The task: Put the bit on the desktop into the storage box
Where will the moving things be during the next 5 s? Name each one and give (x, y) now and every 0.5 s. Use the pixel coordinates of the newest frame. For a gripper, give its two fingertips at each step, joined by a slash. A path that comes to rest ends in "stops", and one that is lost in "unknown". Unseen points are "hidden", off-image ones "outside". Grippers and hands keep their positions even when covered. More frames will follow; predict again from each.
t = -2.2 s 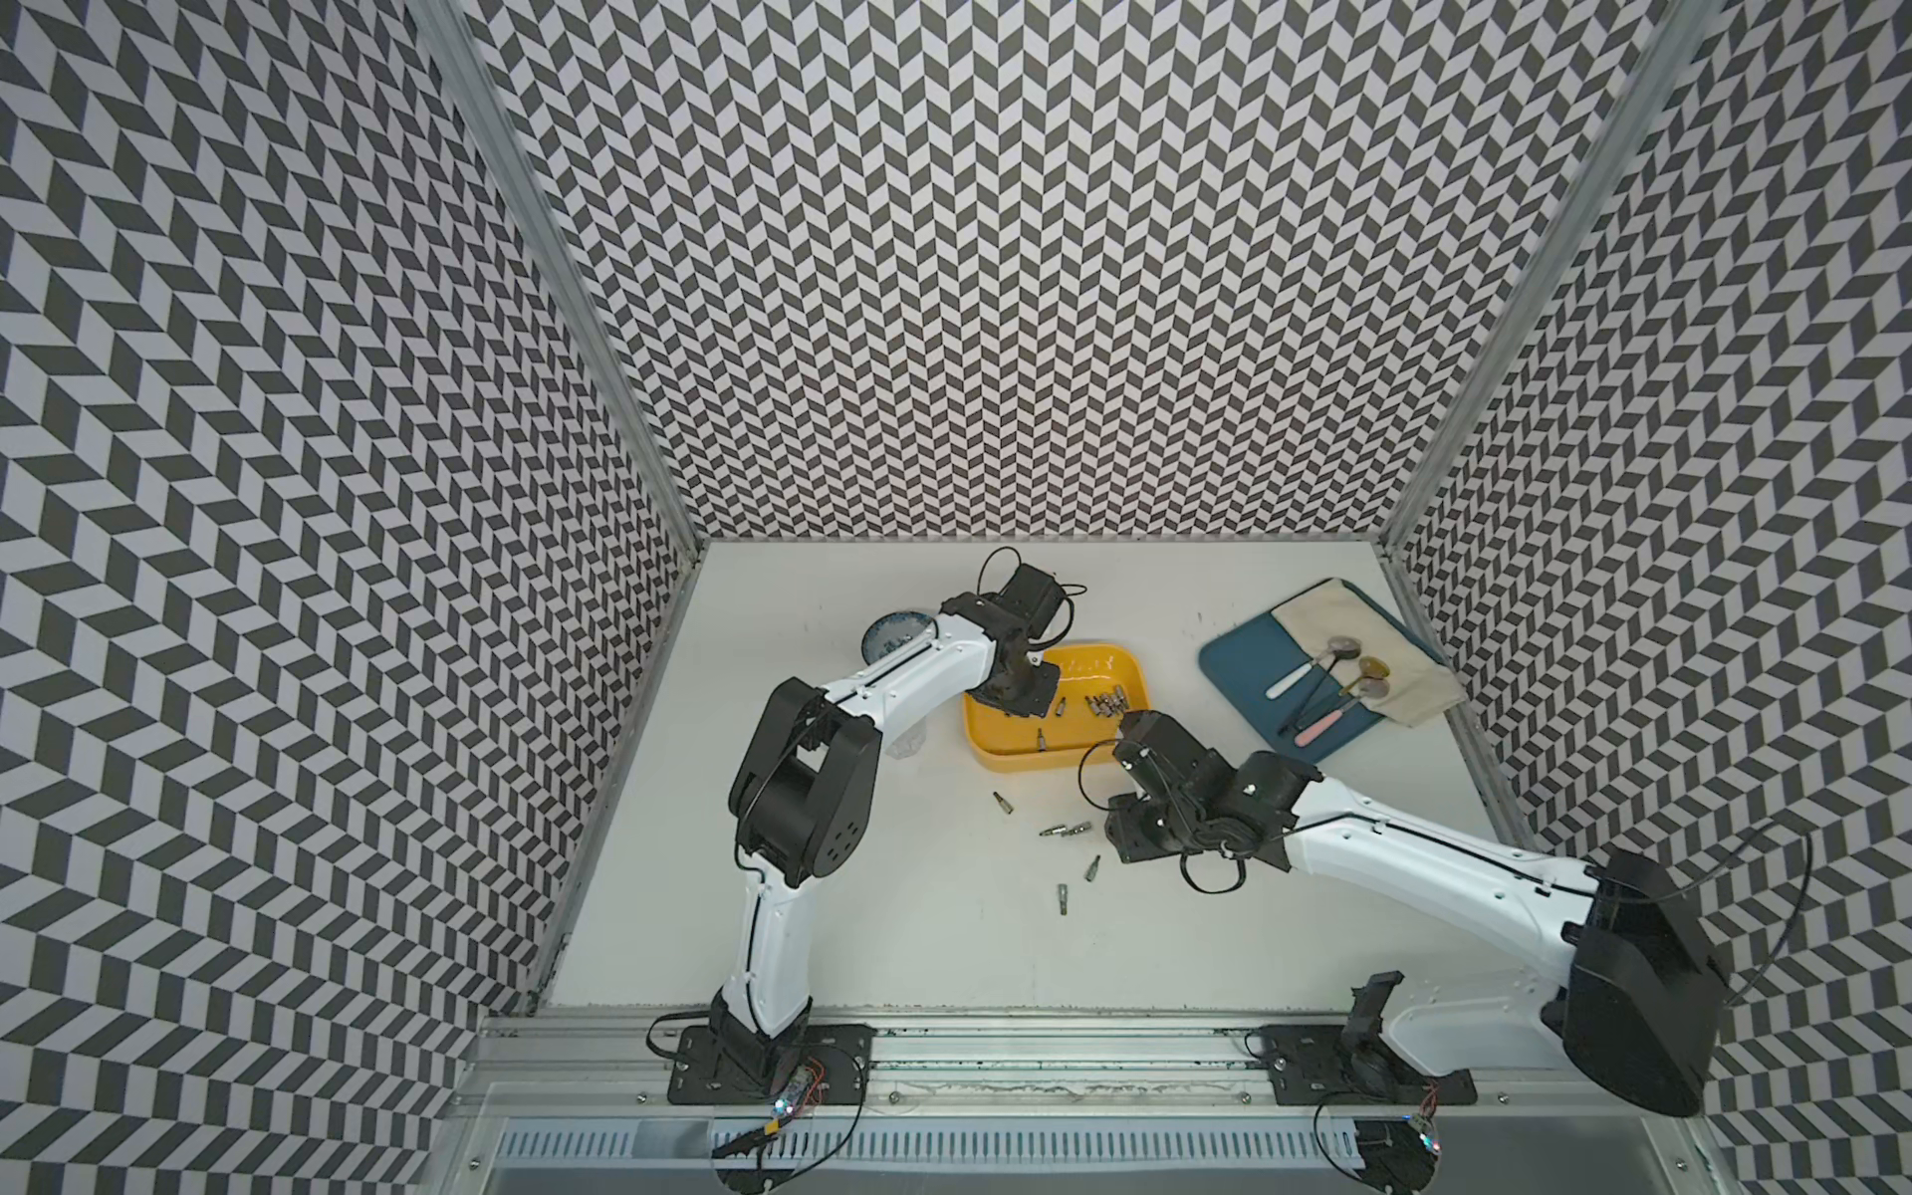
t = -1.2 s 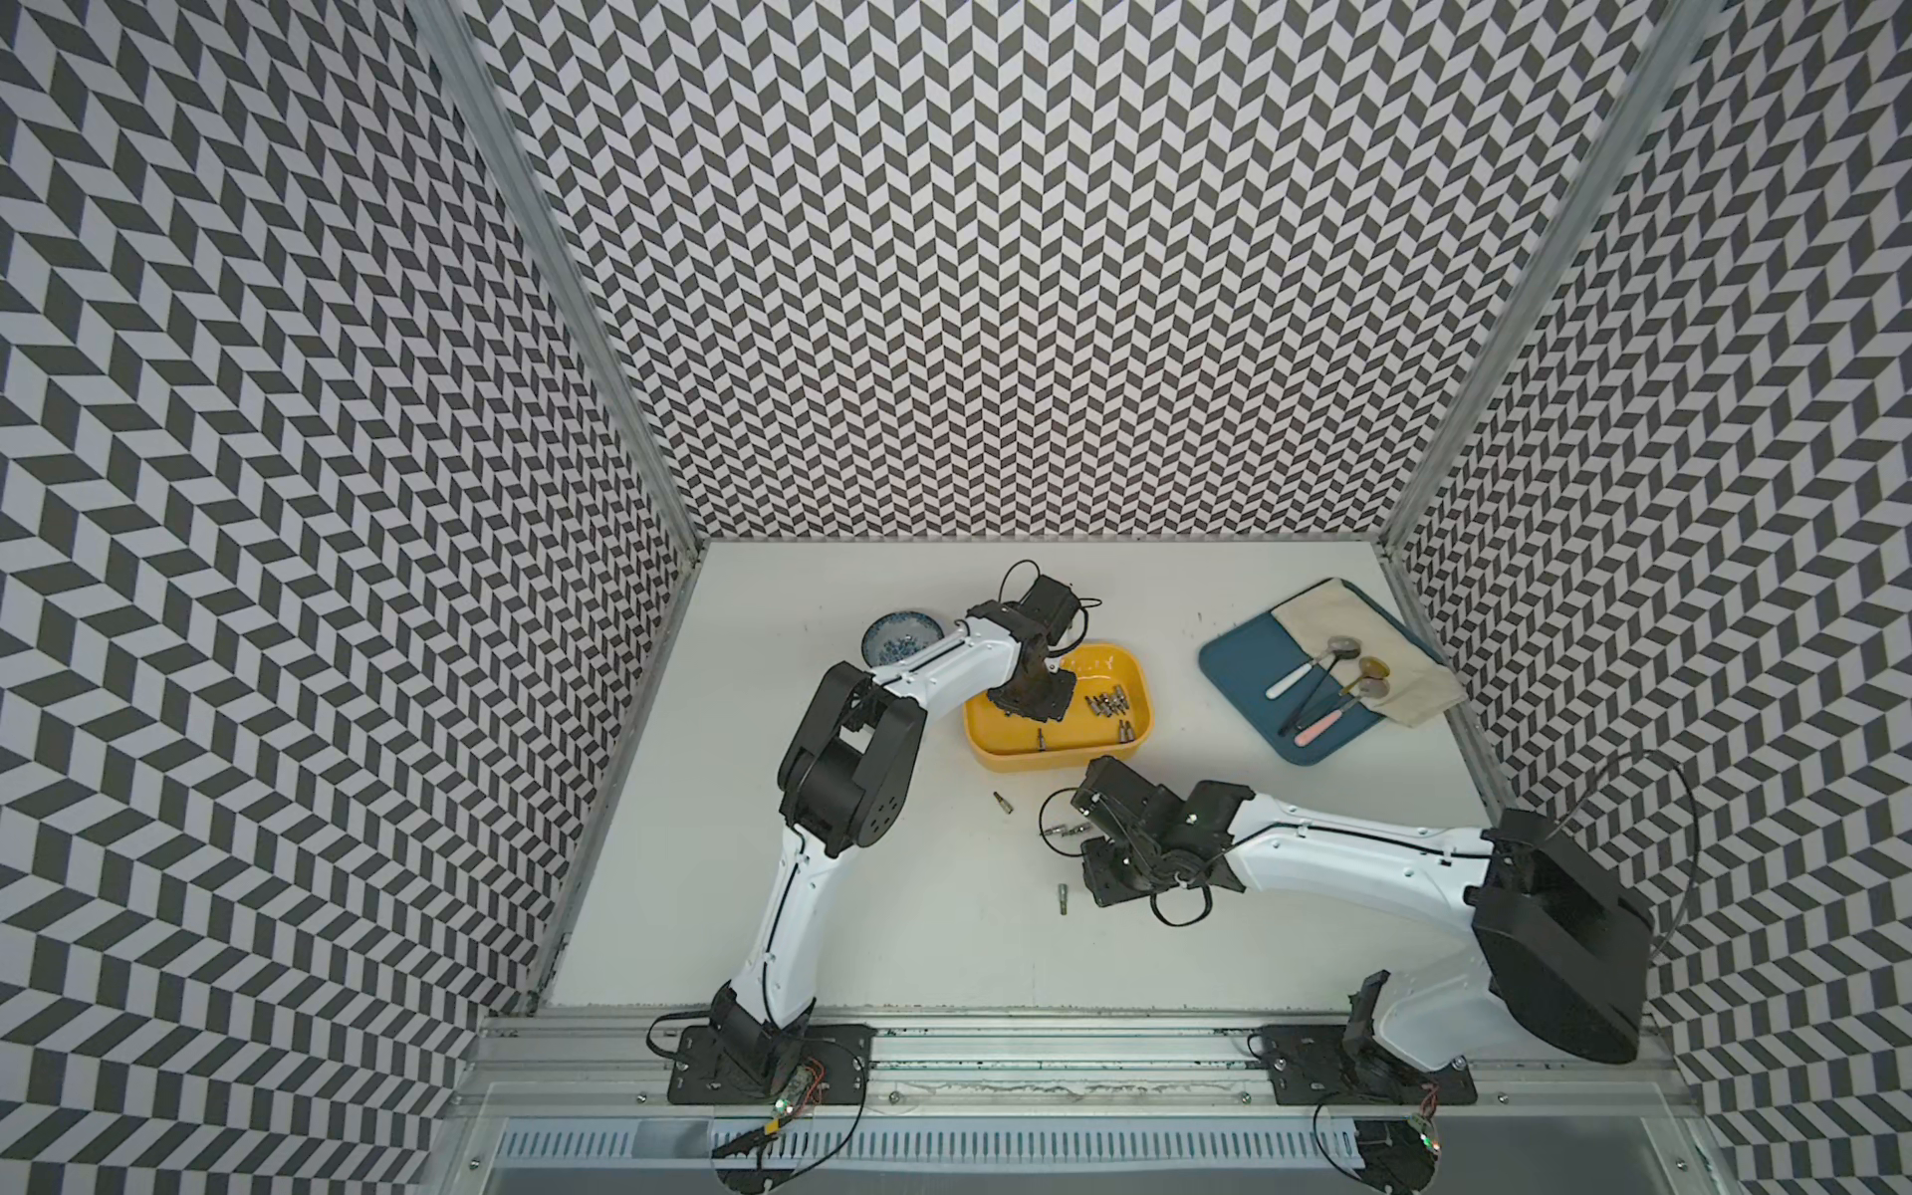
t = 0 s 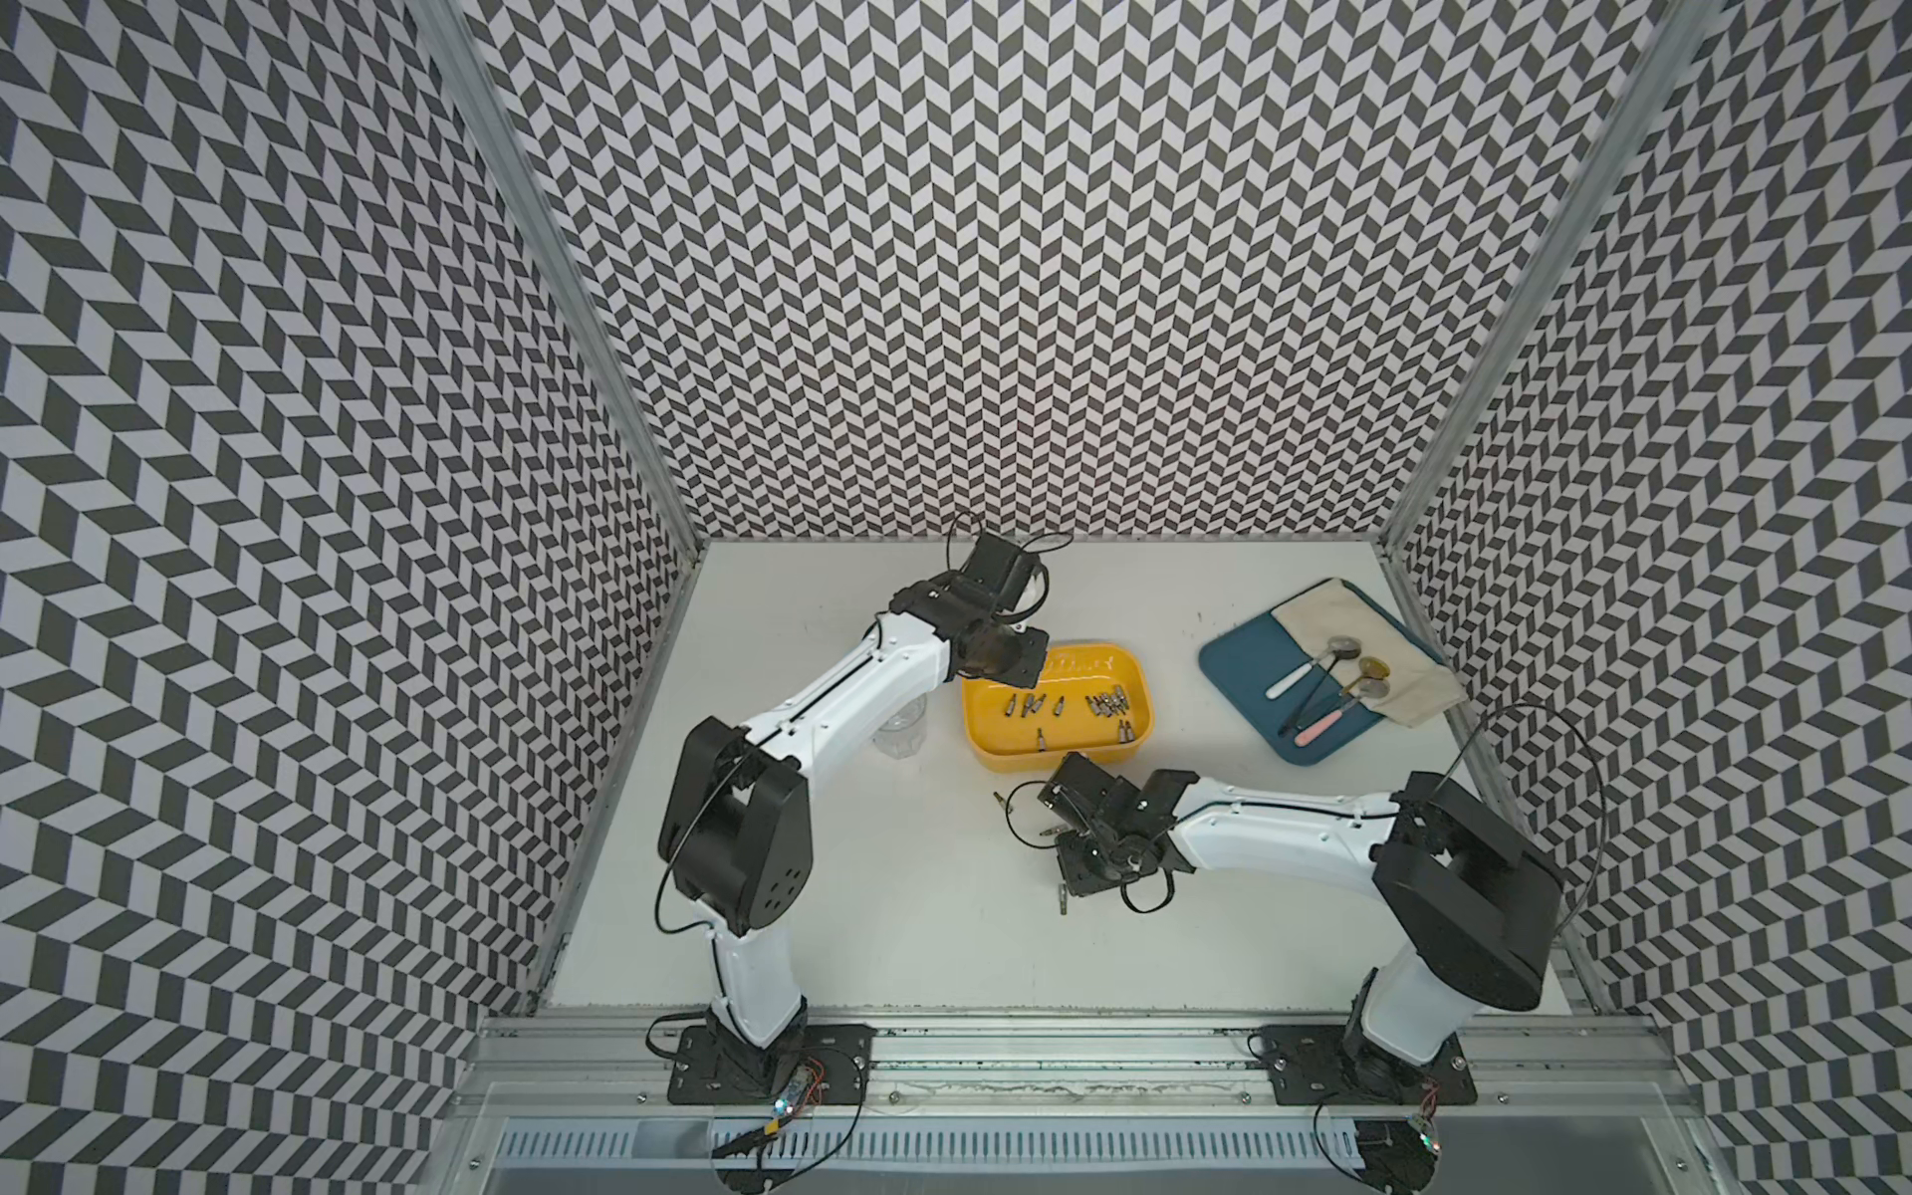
robot's left gripper: (1019, 661)/(1036, 665) (961, 724)/(983, 728) (946, 805)/(968, 807) (962, 869)/(984, 871) (1014, 896)/(1037, 900) (1042, 890)/(1066, 896) (1055, 884)/(1080, 893) (1051, 893)/(1075, 902) (1057, 893)/(1076, 900) (1063, 895)/(1070, 898) (1071, 837)/(1078, 839)
robot's right gripper: (1072, 874)/(1091, 868) (1082, 870)/(1093, 866) (1086, 861)/(1092, 859) (1083, 699)/(1089, 698) (1074, 707)/(1079, 706) (1079, 718)/(1085, 717) (1077, 716)/(1086, 714) (1074, 713)/(1091, 708) (1073, 692)/(1092, 687) (1080, 663)/(1110, 657) (1150, 712)/(1198, 709)

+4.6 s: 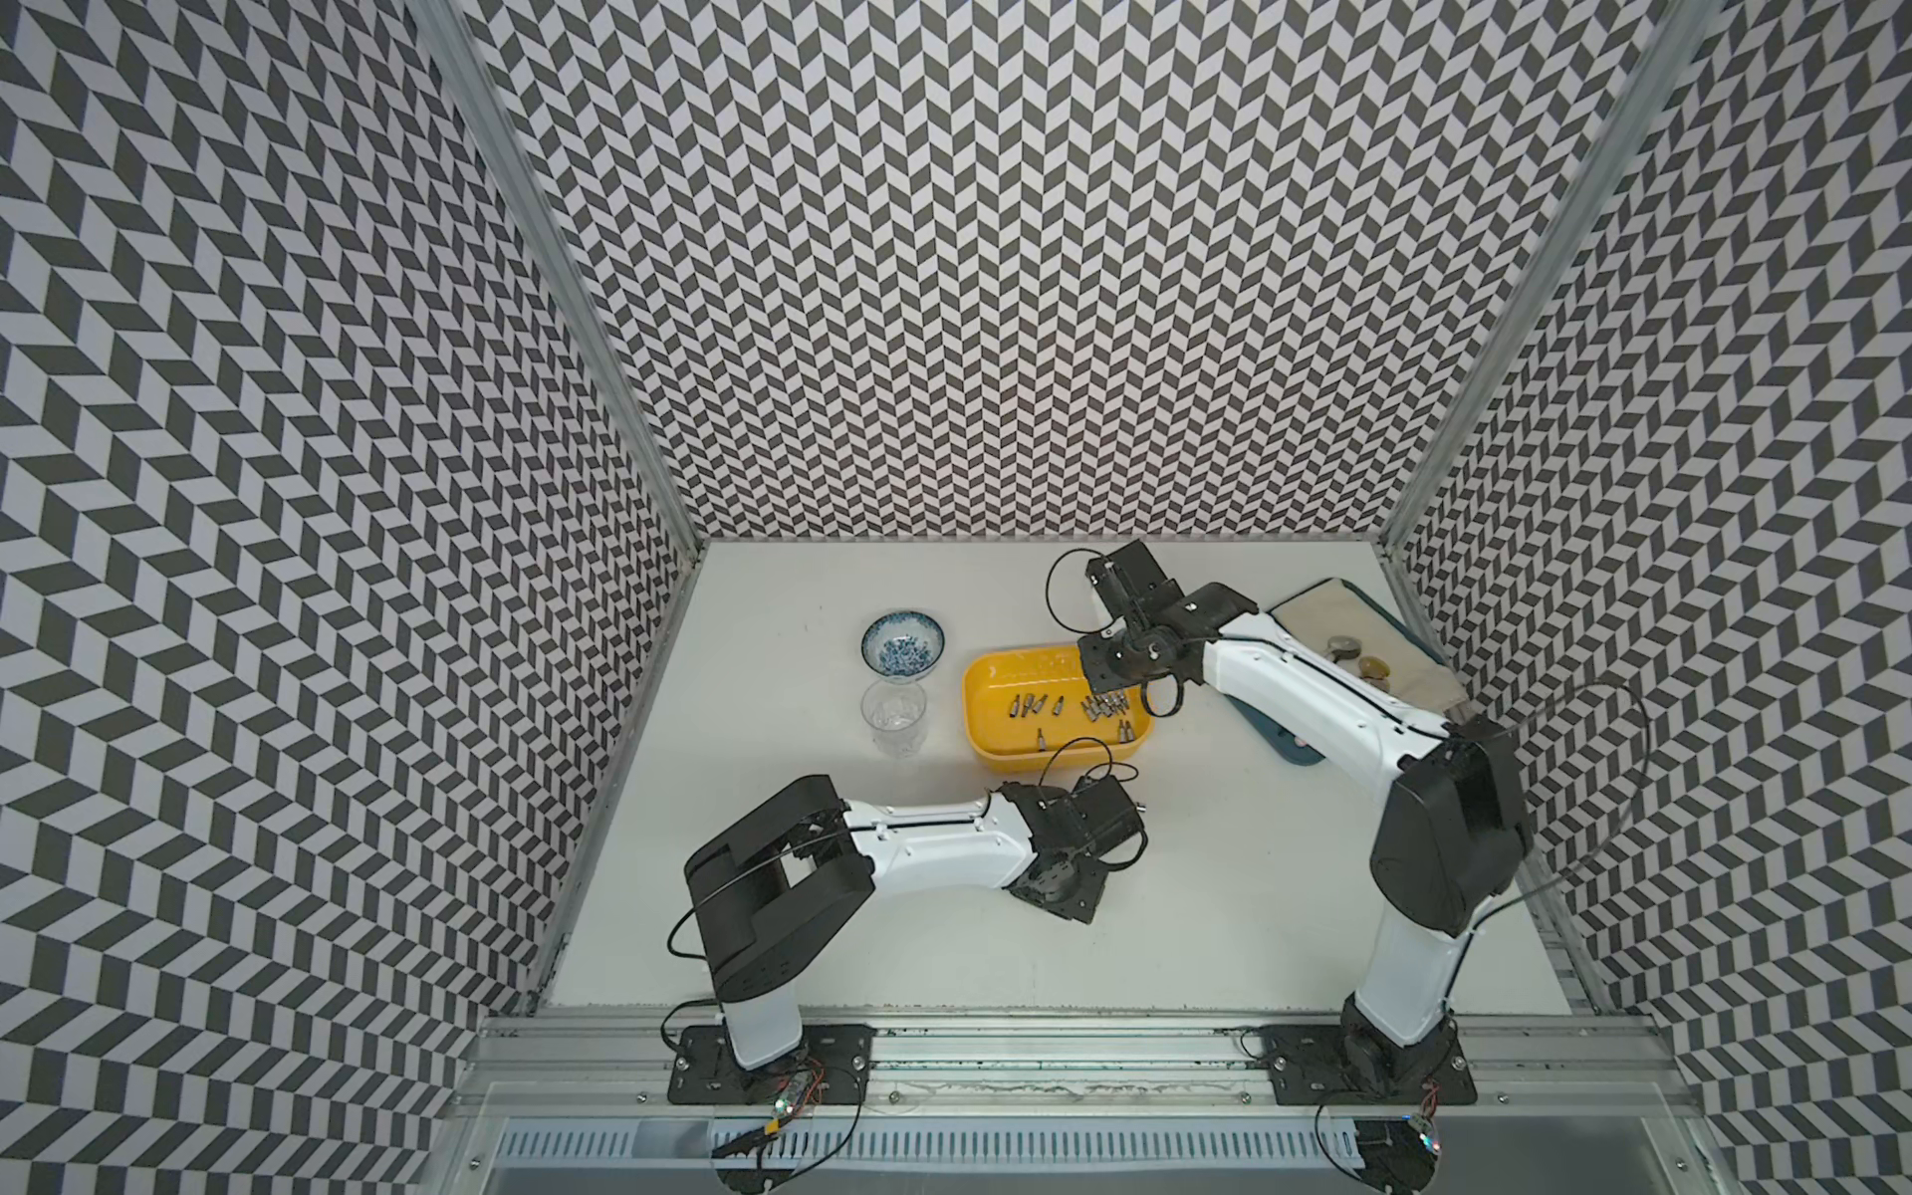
robot's left gripper: (1063, 895)/(1070, 897) (1072, 811)/(1079, 813) (1015, 708)/(1021, 709) (1010, 704)/(1016, 706) (999, 705)/(1005, 708) (996, 708)/(1001, 711) (993, 711)/(999, 713) (990, 707)/(1001, 712) (985, 704)/(1006, 712) (993, 679)/(1017, 688) (984, 682)/(1013, 691)
robot's right gripper: (1087, 668)/(1119, 661) (1159, 718)/(1206, 717) (1159, 767)/(1204, 765) (1122, 807)/(1164, 798) (1114, 821)/(1154, 808) (1112, 822)/(1151, 807) (1108, 817)/(1146, 801) (1107, 810)/(1143, 794) (1111, 811)/(1141, 799) stops

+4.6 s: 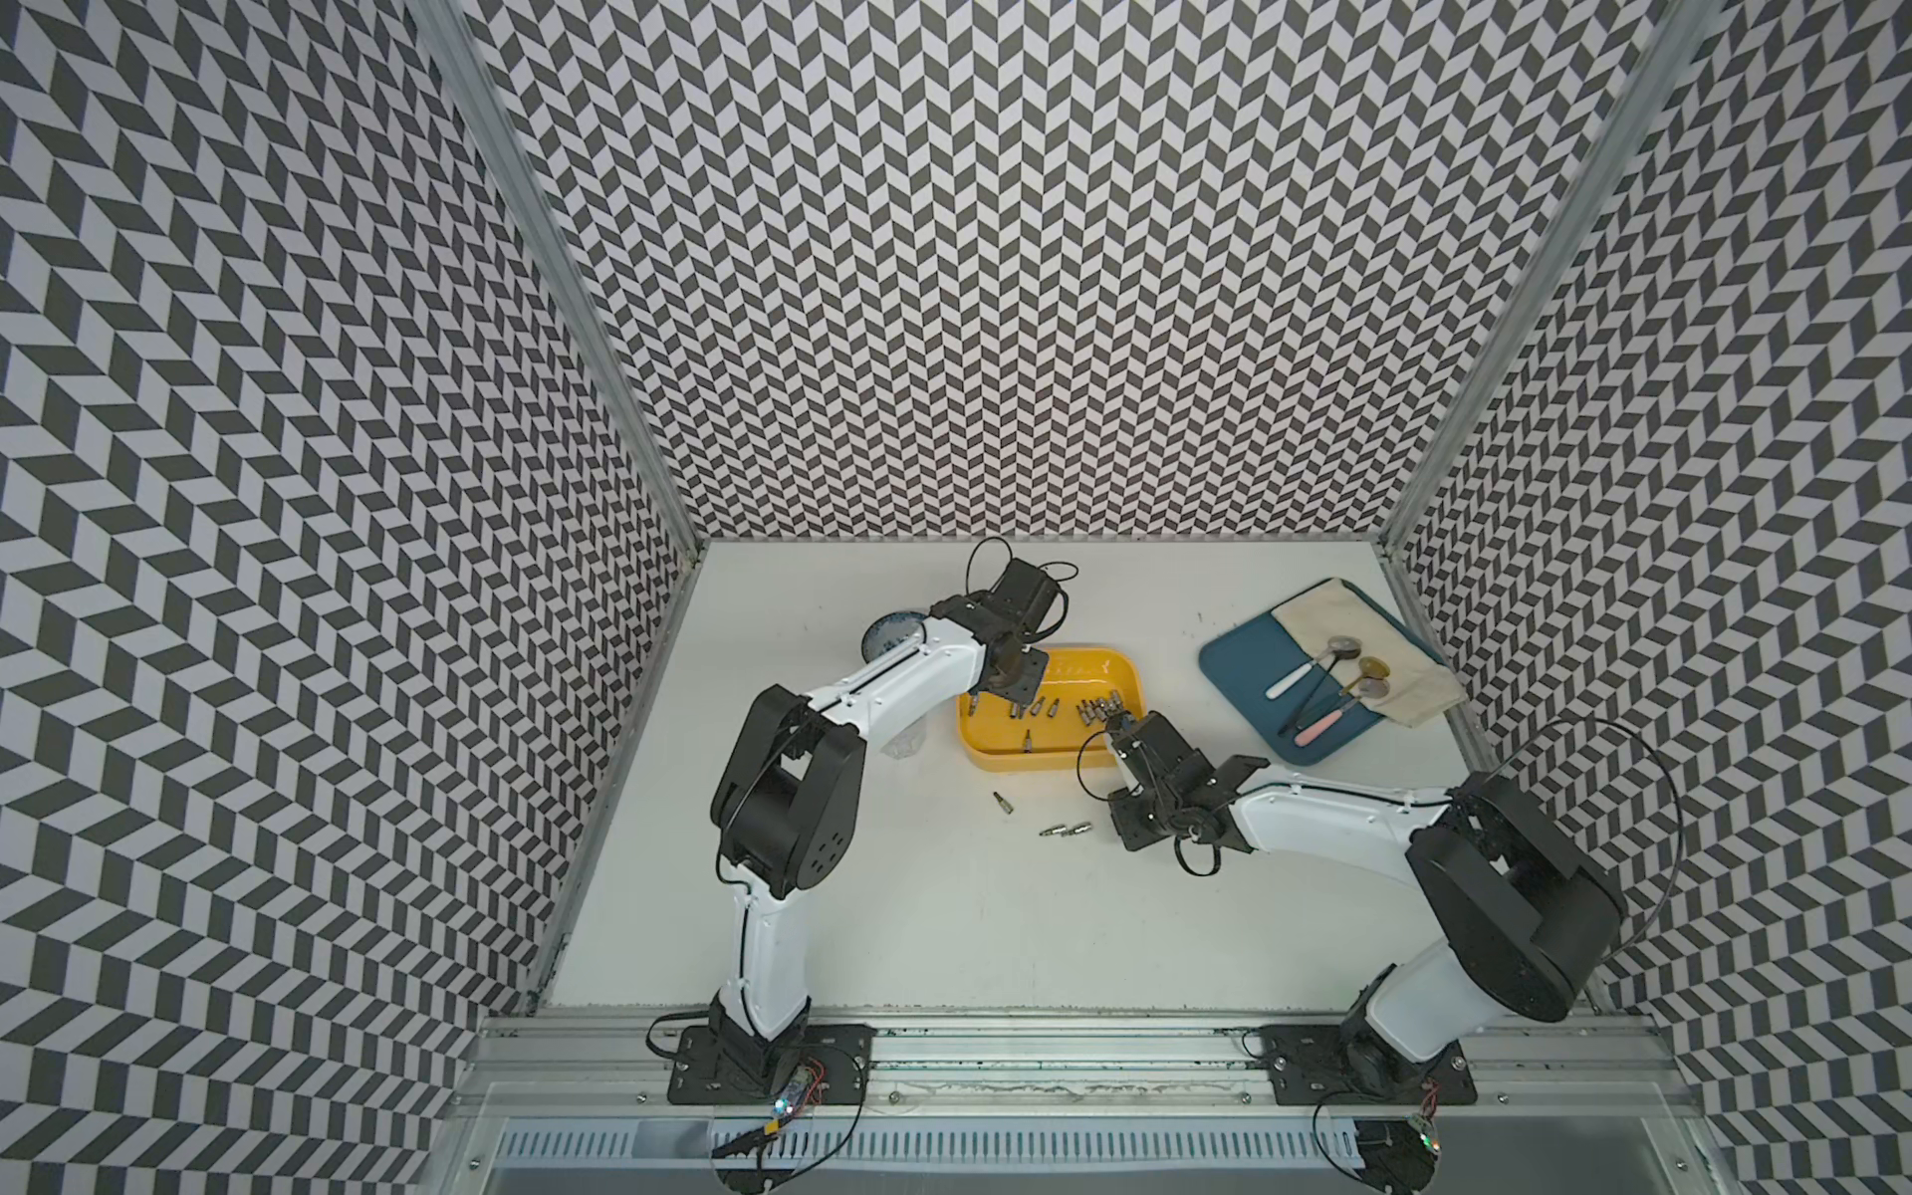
robot's left gripper: (996, 672)/(1021, 681) (979, 688)/(1009, 696) (964, 719)/(995, 726) (960, 771)/(992, 776) (963, 814)/(994, 819) (972, 823)/(1002, 828) (975, 825)/(1007, 829) (989, 810)/(1021, 814) (993, 794)/(1025, 798) (982, 798)/(1011, 804) (986, 802)/(1010, 807)
robot's right gripper: (1114, 818)/(1138, 808) (1119, 819)/(1131, 814) (1120, 830)/(1127, 827) (1090, 731)/(1097, 728) (1071, 698)/(1078, 696) (1069, 707)/(1075, 705) (1066, 702)/(1073, 700) (1062, 707)/(1080, 700) (1064, 681)/(1083, 675) (1069, 669)/(1089, 663) (1073, 666)/(1093, 659)

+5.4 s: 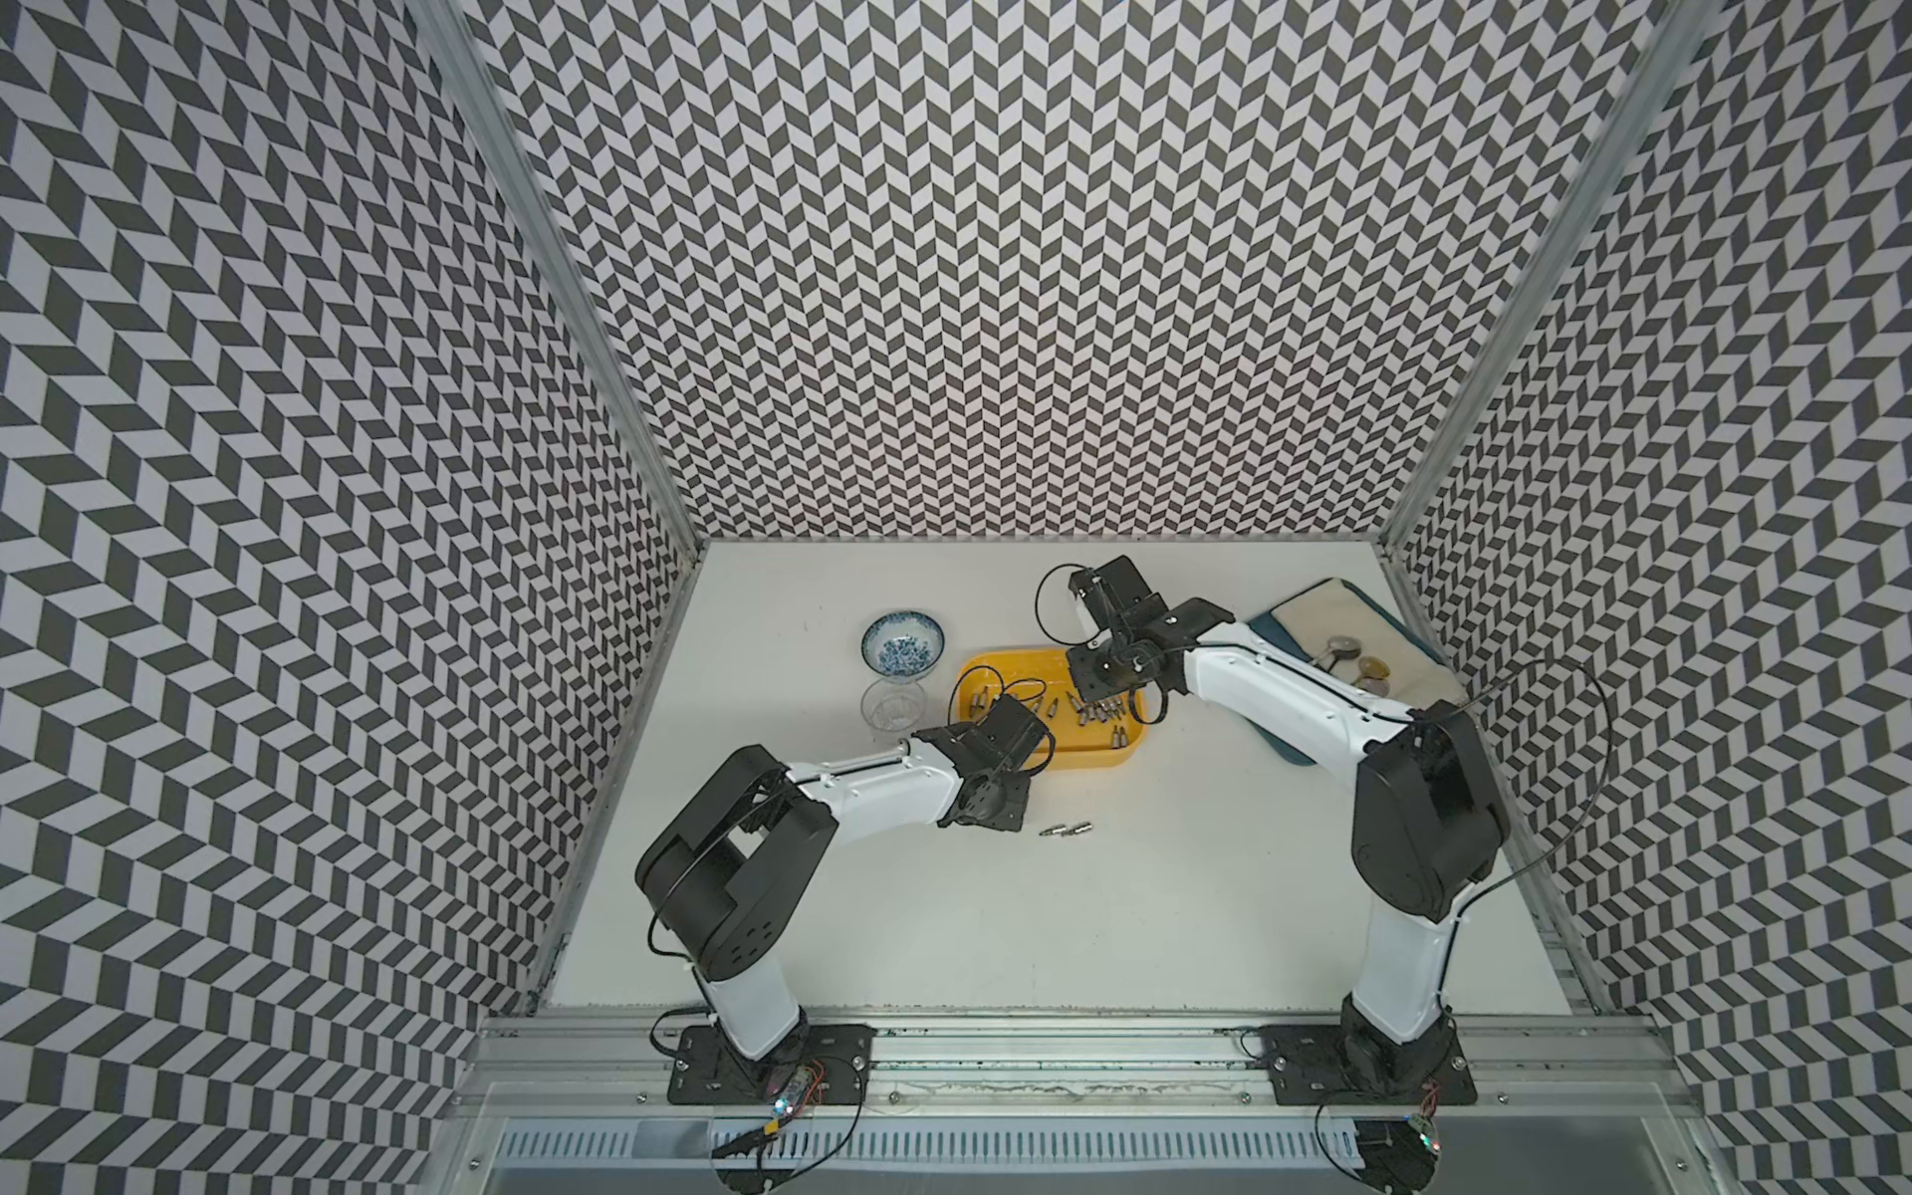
robot's left gripper: (990, 805)/(1003, 808) (994, 810)/(1000, 811) (1017, 737)/(1024, 738) (1034, 701)/(1040, 702) (1028, 698)/(1033, 700) (1023, 705)/(1028, 706) (1017, 699)/(1036, 704) (992, 647)/(1015, 652) (948, 701)/(973, 704) (932, 722)/(956, 725) (928, 730)/(953, 732)
robot's right gripper: (1080, 674)/(1101, 667) (1105, 700)/(1127, 694) (1142, 708)/(1166, 705) (1163, 742)/(1187, 740) (1157, 768)/(1181, 766) (1127, 823)/(1149, 816) (1105, 844)/(1128, 833) (1085, 845)/(1112, 827) (1061, 833)/(1086, 812) (1055, 844)/(1079, 822) (1058, 850)/(1079, 829)

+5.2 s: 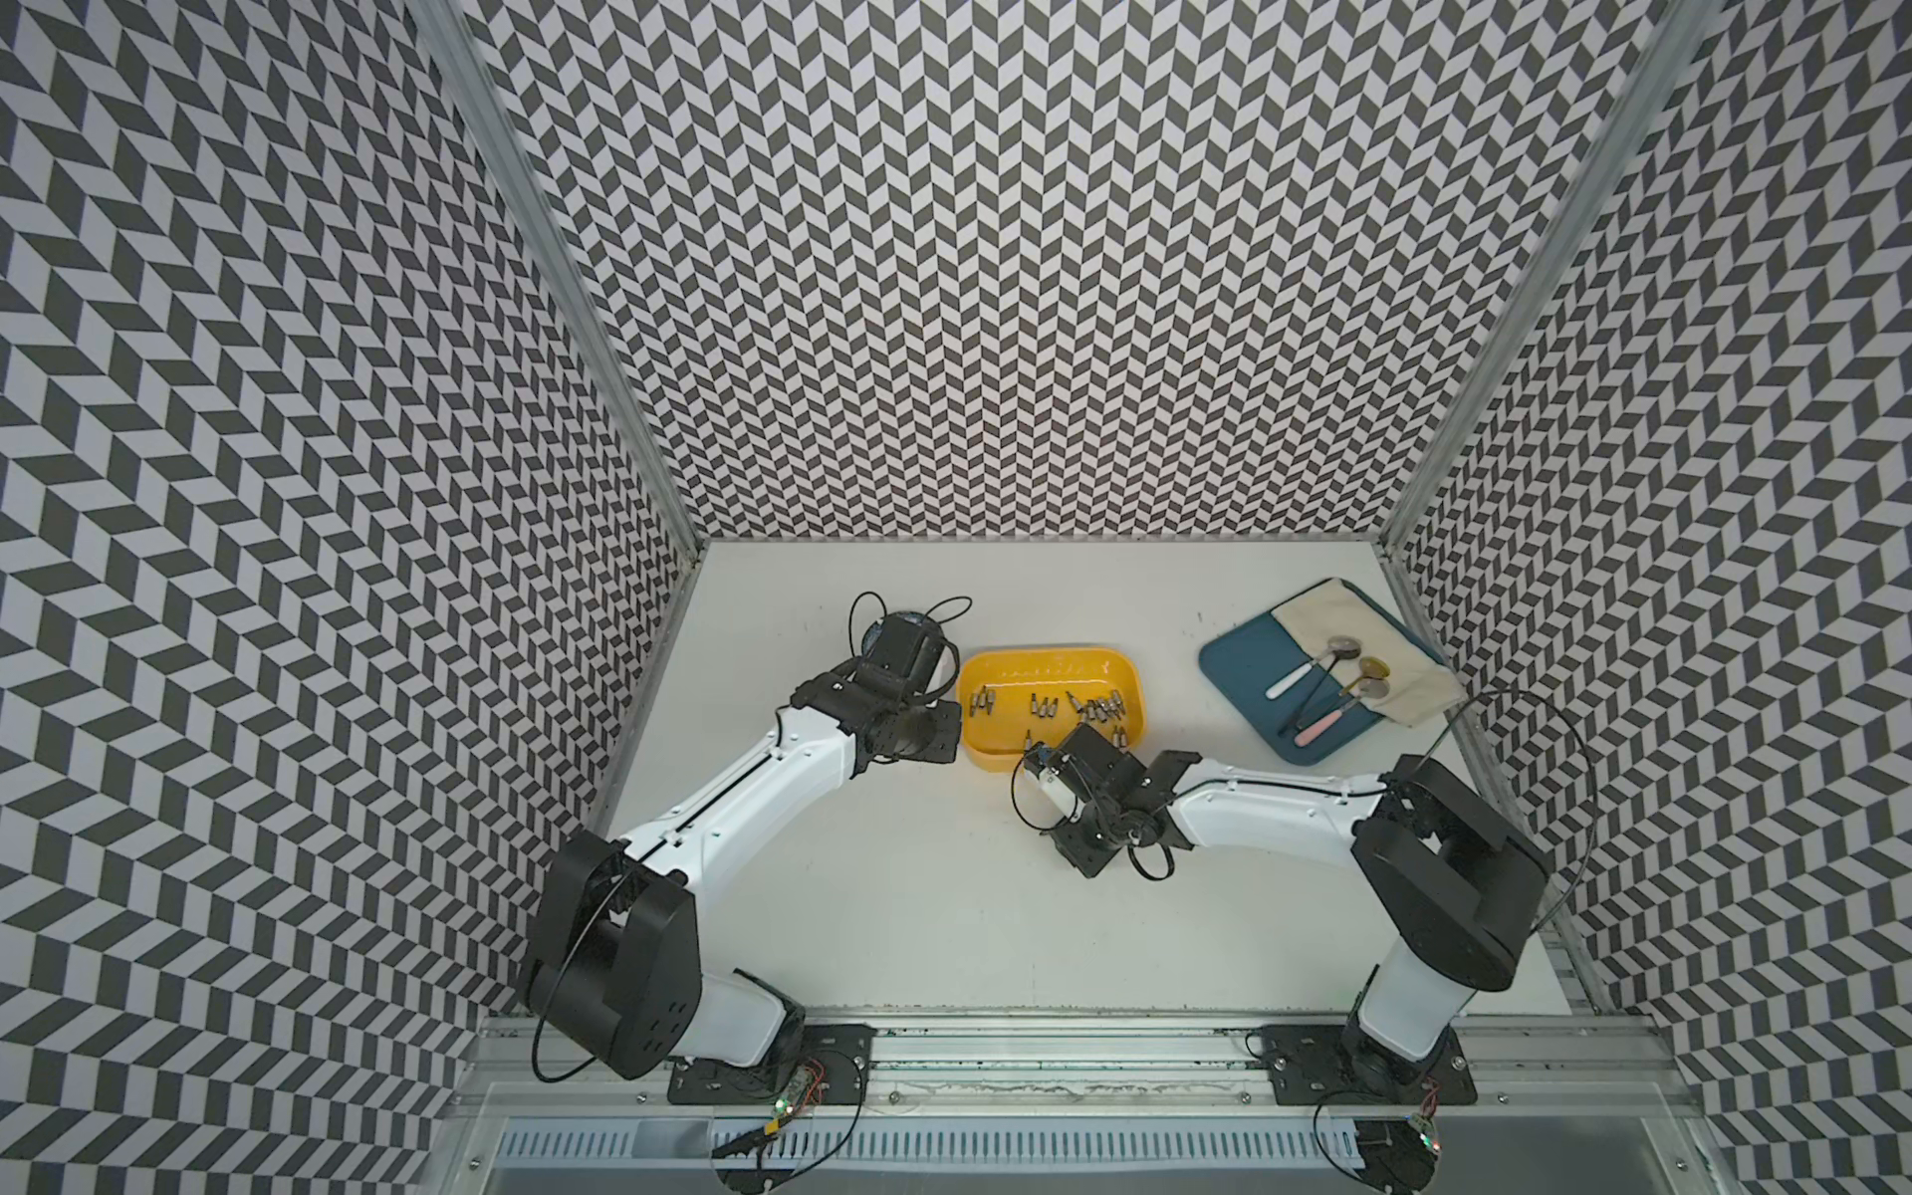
robot's left gripper: (927, 732)/(952, 734) (923, 741)/(948, 743) (929, 780)/(954, 782) (950, 814)/(974, 818) (960, 825)/(984, 828) (973, 833)/(997, 837) (1007, 846)/(1033, 855) (1022, 830)/(1046, 843) (1039, 820)/(1063, 834) stops
robot's right gripper: (1059, 853)/(1080, 831) (1067, 850)/(1081, 836) (1073, 847)/(1078, 841) (1086, 853)/(1091, 848) (1075, 698)/(1082, 695) (1058, 709)/(1064, 707) (1062, 719)/(1068, 717) (1055, 722)/(1073, 715) (1064, 701)/(1092, 691) (1078, 676)/(1108, 667) (1083, 666)/(1113, 657)

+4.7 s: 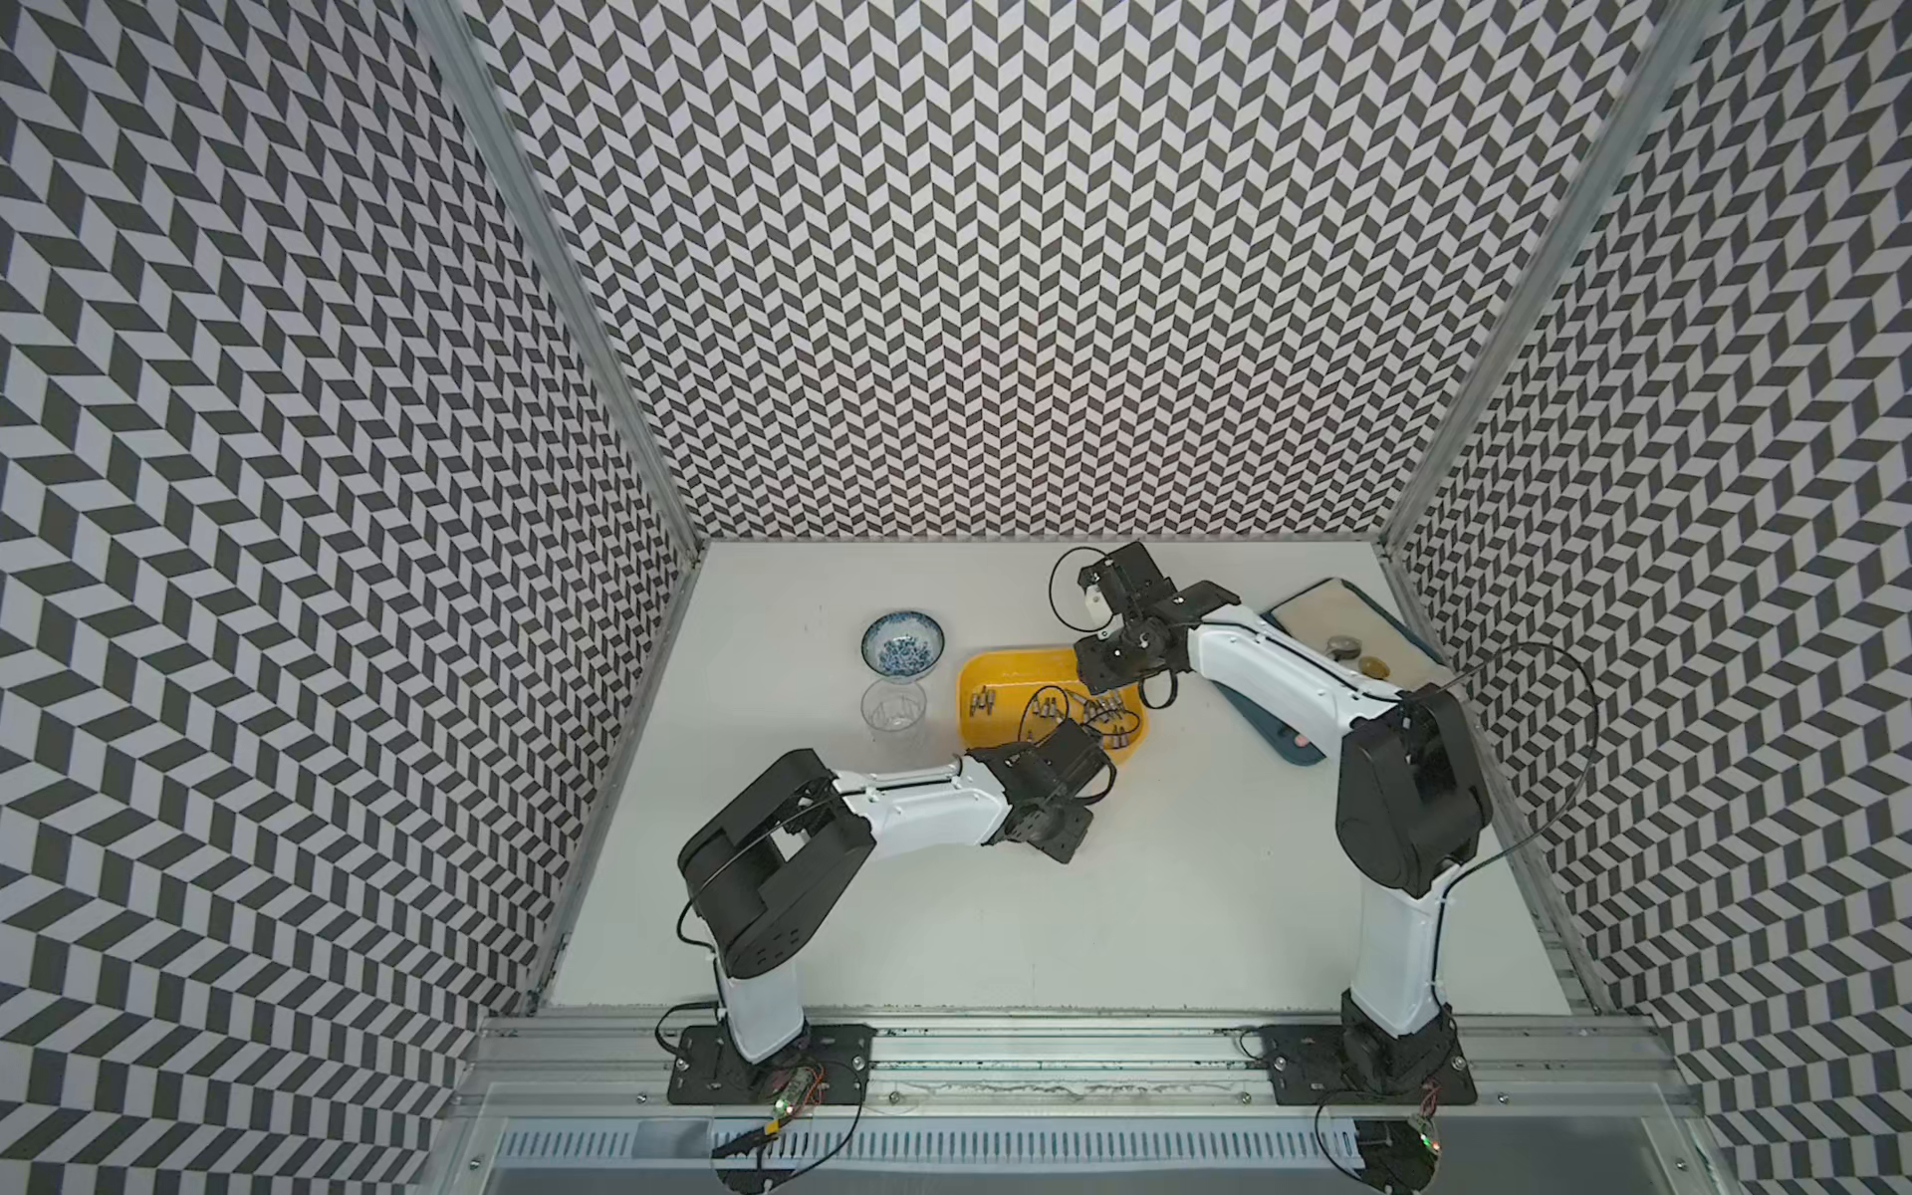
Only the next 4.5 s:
robot's left gripper: (1048, 817)/(1071, 832) (1052, 822)/(1067, 832) (1057, 826)/(1061, 829) (1071, 768)/(1075, 770) (1027, 688)/(1032, 689) (1014, 692)/(1018, 694) (1018, 700)/(1022, 701) (1017, 704)/(1031, 709) (1003, 663)/(1037, 675) (831, 632)/(903, 633)
robot's right gripper: (1081, 673)/(1111, 664) (1084, 665)/(1115, 656) (1088, 669)/(1118, 660) (1141, 619)/(1176, 615) (1189, 608)/(1229, 607) (1189, 620)/(1229, 620) (1188, 621)/(1228, 620) (1193, 618)/(1233, 617) (1188, 638)/(1232, 638) (1179, 655)/(1248, 658)

